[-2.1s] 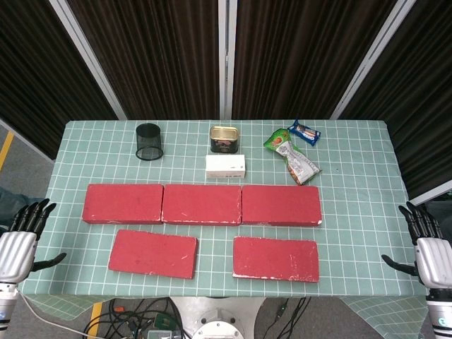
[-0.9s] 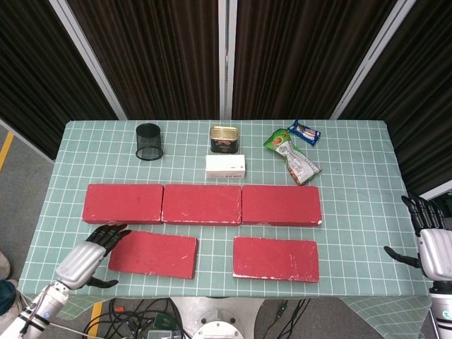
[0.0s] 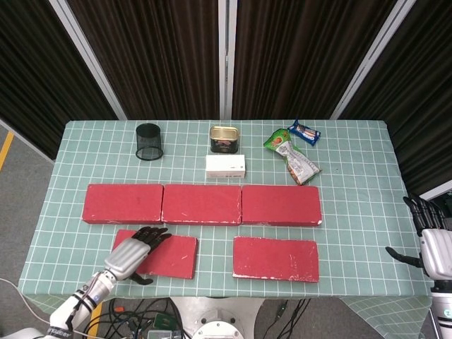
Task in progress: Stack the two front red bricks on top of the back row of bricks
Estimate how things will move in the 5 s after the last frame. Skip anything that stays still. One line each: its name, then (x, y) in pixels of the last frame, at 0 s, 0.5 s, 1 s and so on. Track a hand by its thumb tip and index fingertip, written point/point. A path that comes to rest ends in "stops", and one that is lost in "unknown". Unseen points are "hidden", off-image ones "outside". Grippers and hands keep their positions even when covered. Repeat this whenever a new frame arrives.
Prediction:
red brick: (153, 254) (153, 253) (153, 253) (153, 253) (154, 236) (160, 211) (163, 201) stops
left robot hand: (153, 280)/(171, 235) (154, 276)/(172, 231) (155, 275)/(172, 231) (155, 277)/(172, 232) (154, 259)/(171, 213) (161, 232)/(177, 188) (165, 222)/(180, 178) stops
right robot hand: (386, 247)/(403, 197) (388, 248)/(406, 198) (388, 248)/(406, 198) (388, 248)/(406, 198) (389, 247)/(409, 199) (392, 246)/(414, 197) stops

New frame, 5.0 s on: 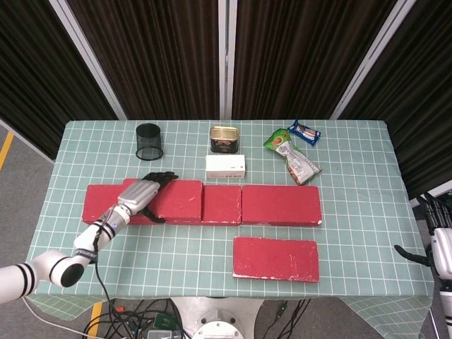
red brick: (275, 259) (275, 259) (275, 259) (275, 259) (275, 259) (275, 259) (275, 258) (277, 255) (281, 217) (274, 202) (261, 199)
left robot hand: (165, 220)/(178, 177) (165, 221)/(178, 177) (140, 221)/(152, 172) (91, 248)/(89, 196) (70, 258)/(62, 206) (63, 260)/(54, 207) (58, 261)/(48, 208) (59, 261)/(49, 209) (61, 261)/(52, 209) (65, 260)/(56, 208) (66, 258)/(58, 206)
right robot hand: (395, 246)/(417, 198) (395, 246)/(418, 197) (378, 258)/(391, 206) (327, 281)/(317, 233) (302, 288)/(285, 241) (291, 285)/(274, 239) (286, 281)/(269, 236) (287, 279)/(273, 231) (297, 244)/(283, 194) (290, 223)/(269, 177) (276, 219)/(255, 174)

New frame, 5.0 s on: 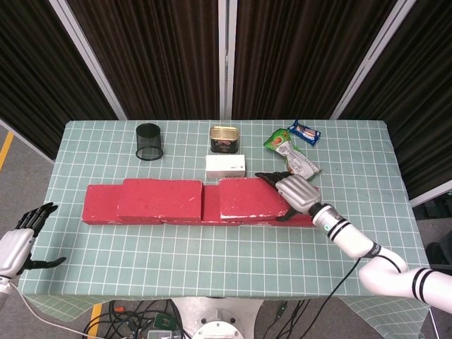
red brick: (261, 199) (253, 201) (248, 200) (245, 200) stops
right robot hand: (276, 219)/(255, 174) (266, 220)/(246, 176) (261, 219)/(242, 176) (258, 219)/(239, 176) (256, 220)/(237, 177) stops

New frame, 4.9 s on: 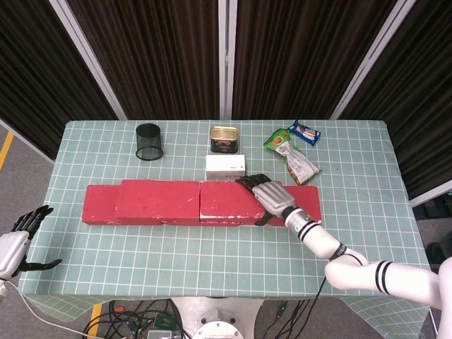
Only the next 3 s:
right robot hand: (255, 224)/(235, 180) (256, 220)/(237, 174) (291, 203)/(280, 155) (291, 206)/(282, 158) (285, 207)/(274, 160) (285, 207)/(274, 160) (290, 203)/(280, 155)

